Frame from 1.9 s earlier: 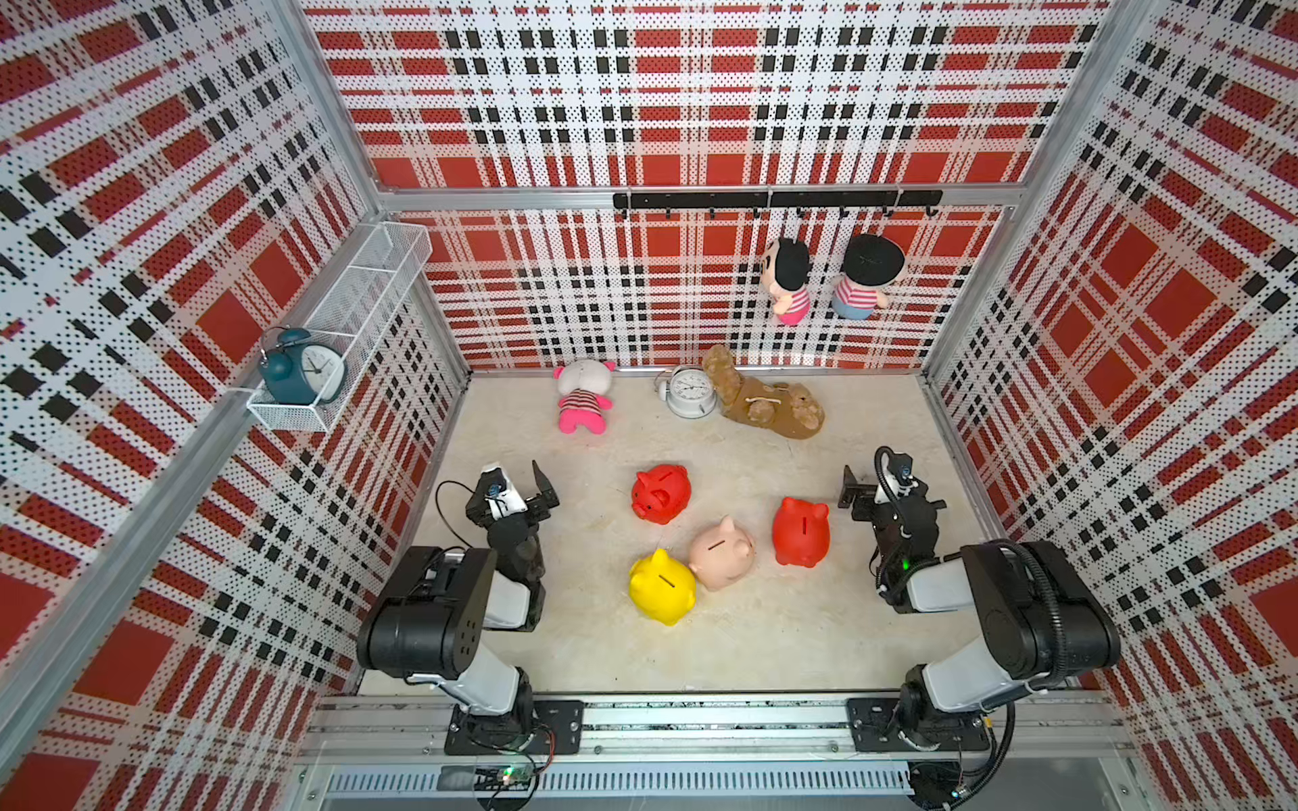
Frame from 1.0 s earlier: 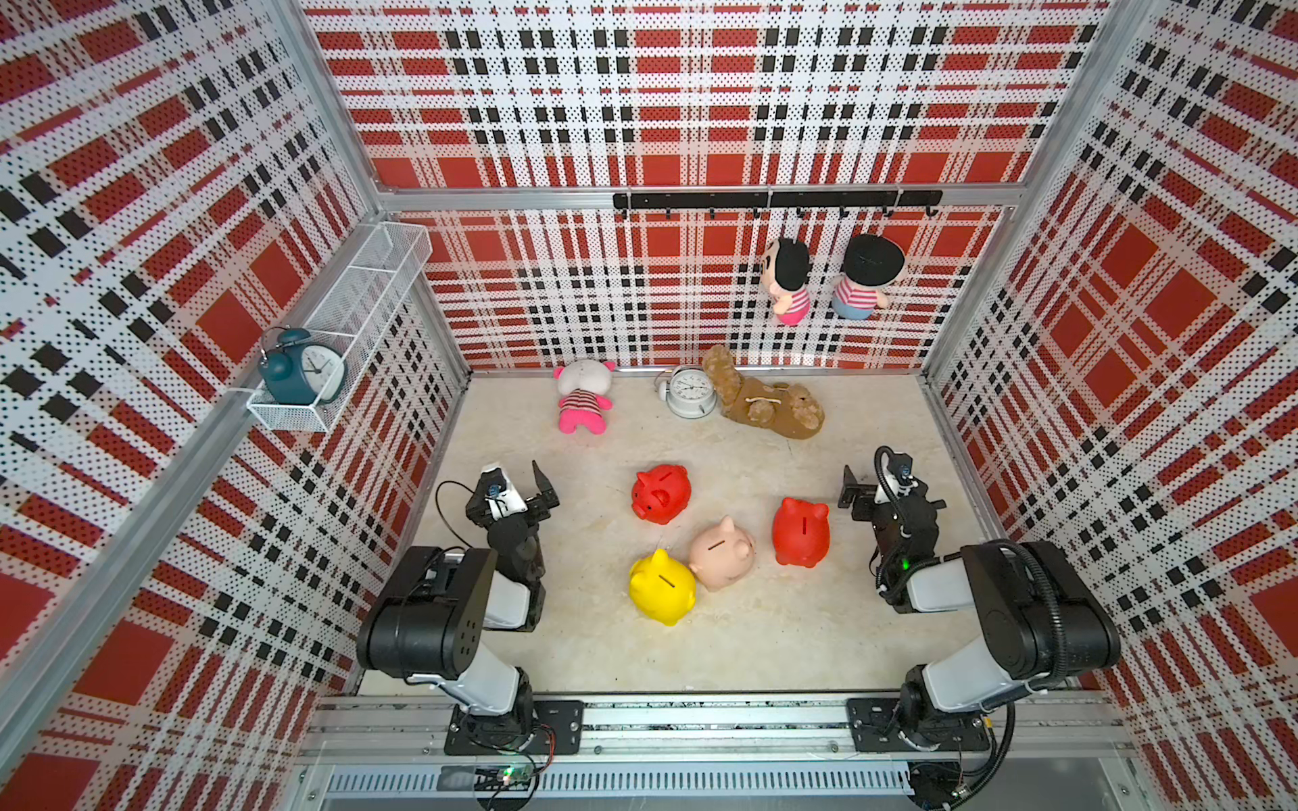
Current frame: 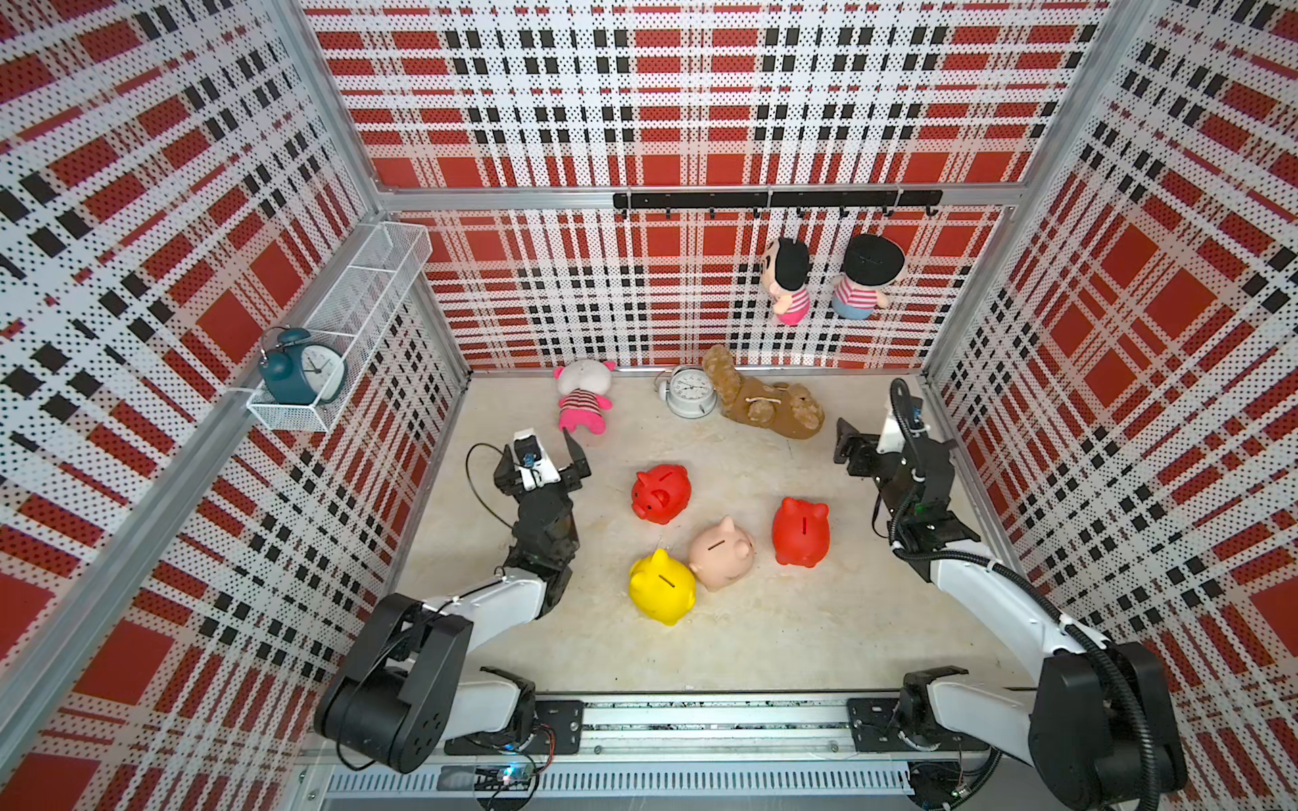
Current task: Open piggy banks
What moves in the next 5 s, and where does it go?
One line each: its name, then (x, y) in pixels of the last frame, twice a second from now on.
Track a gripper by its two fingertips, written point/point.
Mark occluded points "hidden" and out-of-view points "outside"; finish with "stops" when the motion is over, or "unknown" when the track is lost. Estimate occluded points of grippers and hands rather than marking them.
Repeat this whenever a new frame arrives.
yellow piggy bank: (661, 586) (661, 586) (658, 582) (639, 565) (614, 536) (603, 522) stops
robot's left gripper: (508, 447)/(563, 430) (569, 441)/(618, 423) (588, 474)/(633, 455) (527, 492)/(565, 463) (542, 496)/(580, 471) (631, 512)/(675, 506) (691, 500)/(737, 503) (699, 507)/(741, 512) (713, 509)/(734, 511) (684, 508)/(701, 508) (660, 515)/(679, 512)
robot's right gripper: (839, 421)/(886, 424) (742, 504)/(777, 493) (706, 608)/(735, 587) (647, 595)/(674, 579) (615, 516)/(643, 505) (698, 507)/(725, 497) (743, 574)/(764, 567) (742, 580)/(759, 574) (735, 578)/(750, 573) (719, 566)/(733, 559) (708, 560)/(722, 553)

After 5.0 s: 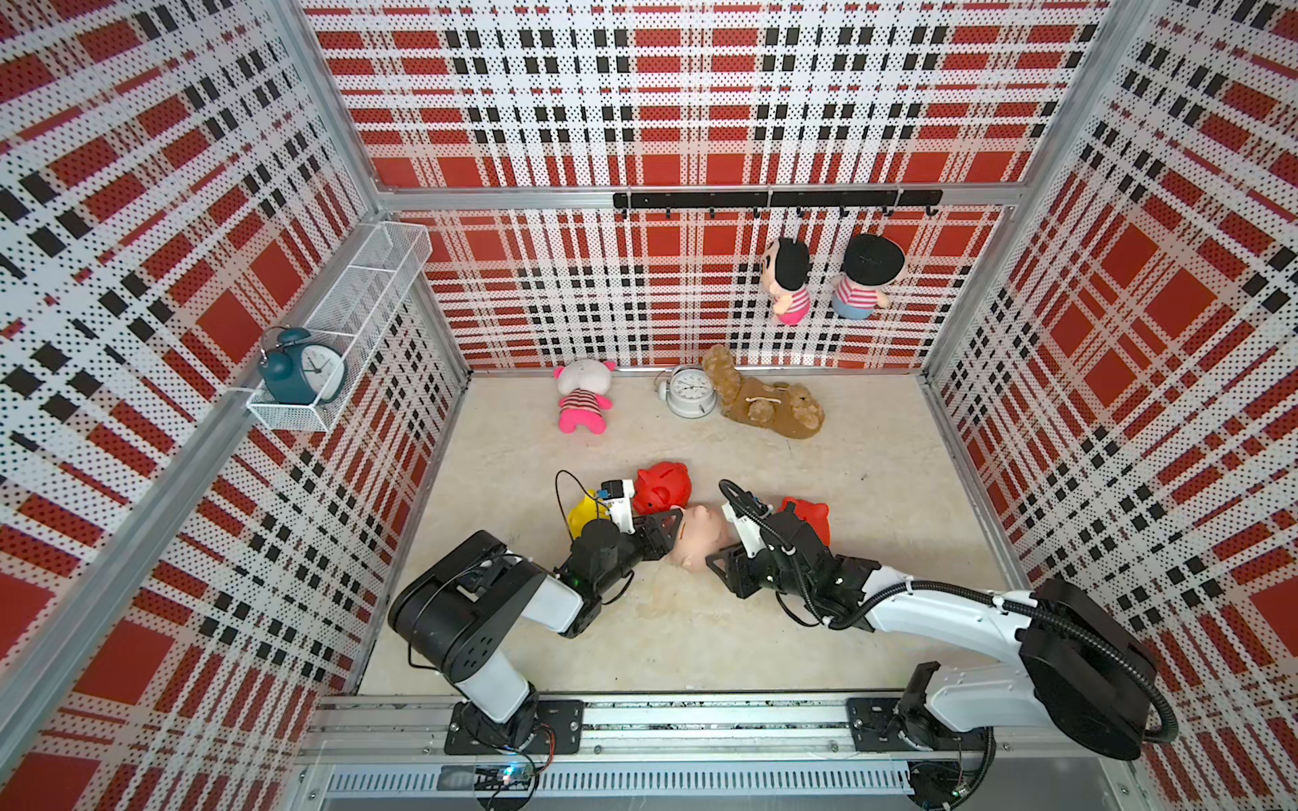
pink piggy bank: (702, 537) (716, 545) (723, 550) (722, 553) (716, 551) (704, 546) (690, 549) (688, 547) (688, 547) (680, 543) (671, 543)
black round plug: hidden hidden hidden hidden hidden hidden (710, 564) (689, 567) (677, 564) stops
robot's left gripper: (660, 515)/(679, 512) (647, 525)/(669, 519) (656, 515)/(684, 509) (693, 511)/(724, 500) (700, 509)/(714, 501) (670, 511)/(680, 503) (650, 528)/(665, 517) (635, 514)/(669, 498) (633, 494)/(679, 489) (636, 495)/(684, 501) (647, 503)/(694, 517)
robot's right gripper: (708, 560)/(722, 553) (719, 548)/(734, 540) (722, 542)/(737, 535) (746, 552)/(762, 545) (737, 556)/(750, 549) (713, 541)/(725, 534) (705, 537)/(717, 530) (725, 540)/(738, 533) (719, 559)/(732, 553) (715, 542)/(728, 538) (694, 516)/(707, 512)

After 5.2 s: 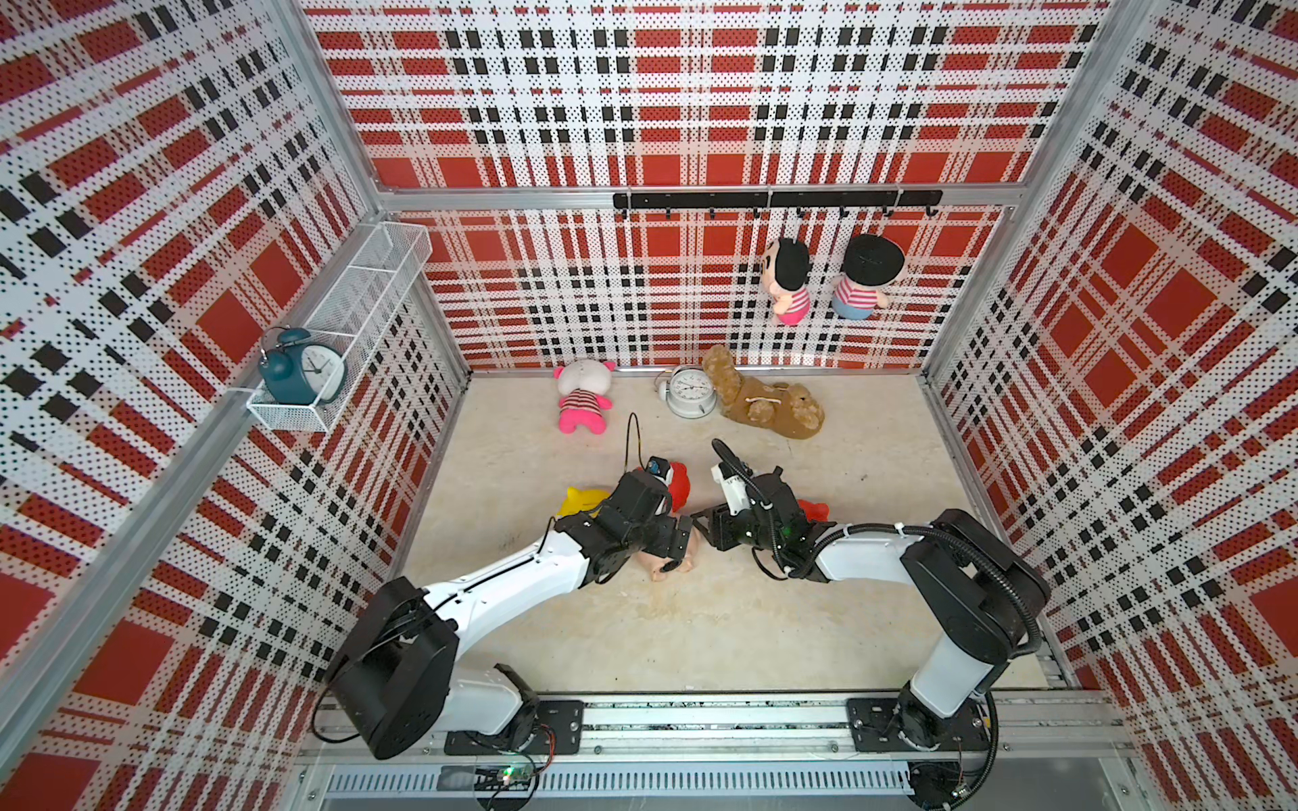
robot's left gripper: (641, 513)/(688, 528) (639, 512)/(684, 533) (647, 512)/(687, 539) (643, 523)/(691, 532) (643, 524)/(692, 520) (631, 543)/(682, 542) (628, 550)/(678, 553) (628, 543)/(676, 548) (631, 541)/(679, 547) stops
robot's right gripper: (692, 518)/(705, 513) (681, 505)/(693, 500) (688, 505)/(703, 498) (715, 525)/(737, 516) (704, 554)/(724, 543) (685, 559)/(703, 549) (680, 558)/(697, 549) (693, 556)/(701, 550) (682, 552)/(687, 546) stops

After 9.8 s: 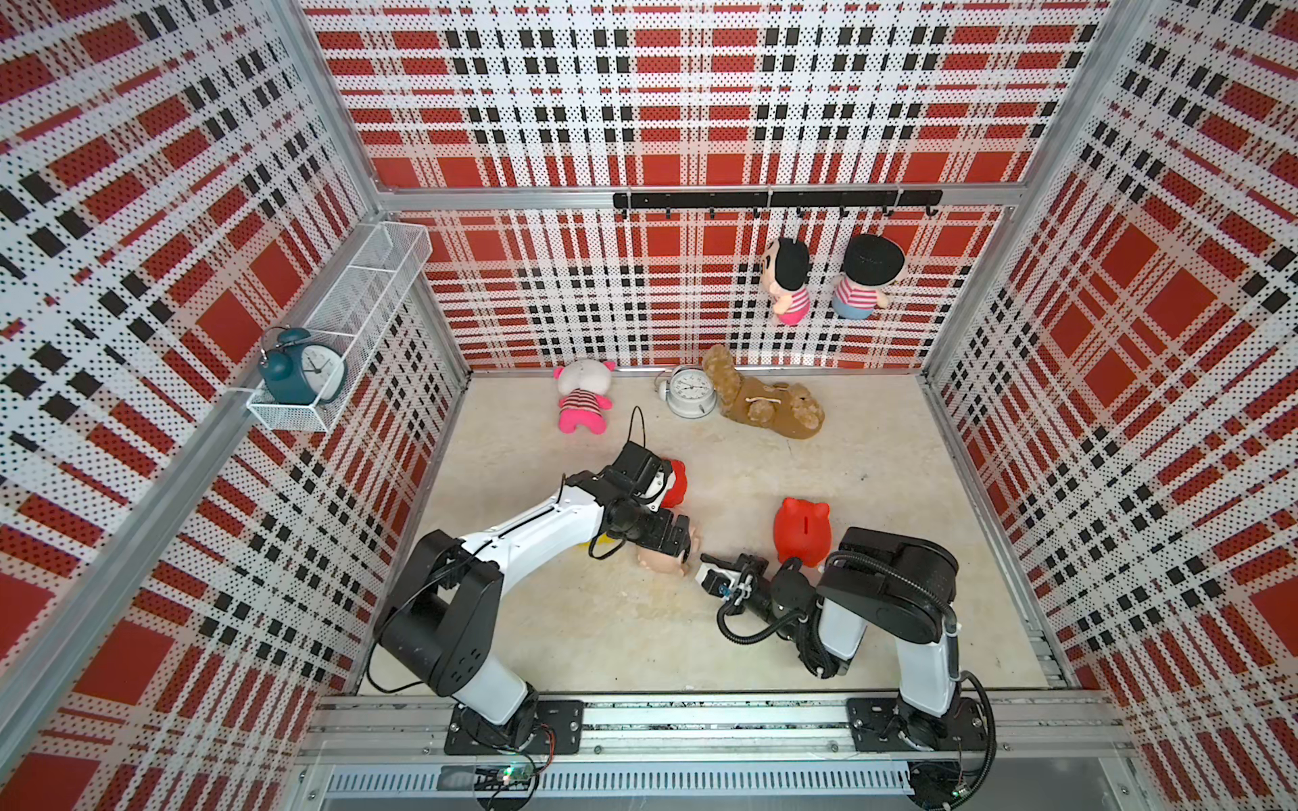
robot's right gripper: (702, 558)/(703, 557) (709, 538)/(715, 532) (701, 544)/(709, 547) (693, 544)/(695, 552) (689, 544)/(690, 552) (682, 544)/(683, 552) (685, 542)/(685, 548) (687, 541)/(689, 549) (685, 537)/(686, 545) stops

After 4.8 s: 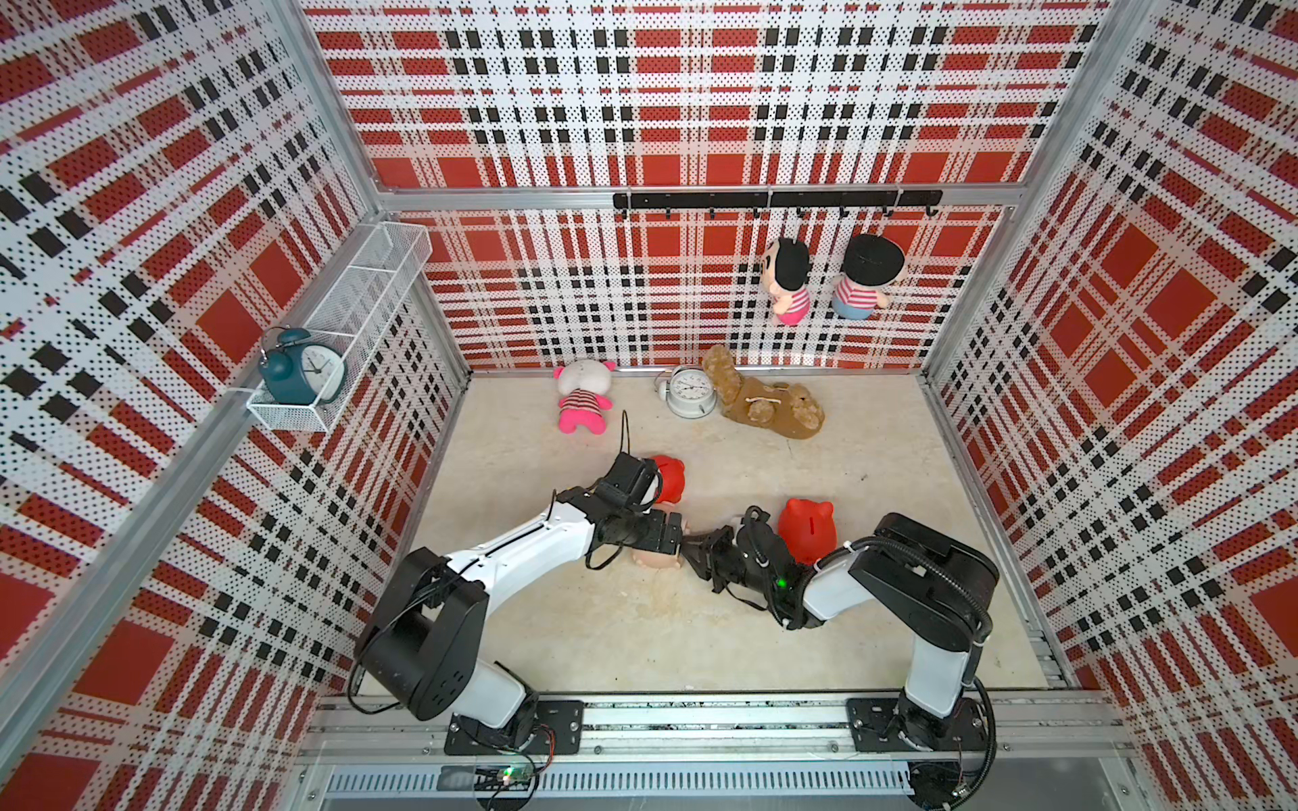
pink piggy bank: (657, 537) (655, 534) (656, 533) (656, 532) (657, 531) (676, 530) (701, 522) (717, 479) (717, 450) stops
black round plug: (681, 539) (680, 539) (682, 540) (684, 542) (687, 543) (710, 530) (743, 512) (767, 483) (752, 462) (744, 462) hidden
robot's left gripper: (634, 531)/(681, 539) (632, 529)/(679, 536) (629, 528)/(676, 533) (630, 527)/(676, 533) (633, 526)/(679, 532) (638, 527)/(684, 532) (678, 522)/(723, 523) (694, 470)/(738, 465) (684, 438)/(726, 428) (633, 411)/(679, 396) (581, 453)/(625, 434)
robot's right gripper: (677, 541)/(678, 548) (675, 538)/(675, 542) (673, 537)/(673, 539) (674, 538)/(674, 539) (688, 541)/(688, 542) (694, 536)/(694, 537) (749, 509)/(749, 509) (771, 479)/(772, 480) (753, 457)/(754, 457) stops

